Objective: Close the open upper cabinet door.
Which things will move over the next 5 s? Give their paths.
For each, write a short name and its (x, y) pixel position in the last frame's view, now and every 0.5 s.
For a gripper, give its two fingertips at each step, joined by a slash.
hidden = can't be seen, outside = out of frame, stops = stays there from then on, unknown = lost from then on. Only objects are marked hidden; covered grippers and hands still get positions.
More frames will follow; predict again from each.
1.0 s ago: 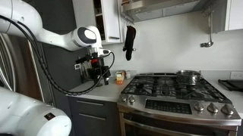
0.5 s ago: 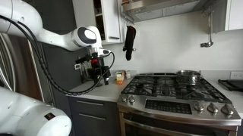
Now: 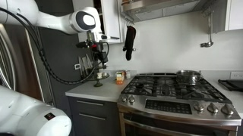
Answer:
white cabinet door with metal handle: (111, 17) (111, 17) (111, 17) (111, 17) (111, 17) (111, 18) (108, 18) (106, 18) stops
gripper: (105, 70)/(98, 68) (109, 50)/(103, 46) (111, 43)/(106, 38) (111, 39)/(108, 32) (113, 31)/(112, 26) (109, 27)/(109, 27) (104, 28)/(104, 28) (100, 33)/(100, 32) (99, 37)/(99, 37) (97, 37)/(97, 37) (98, 38)/(98, 37)

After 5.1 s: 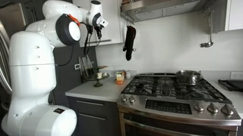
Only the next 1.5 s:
gripper: (99, 39)/(98, 37) (101, 44)/(97, 40) (107, 51)/(100, 50) (110, 62)/(100, 61)

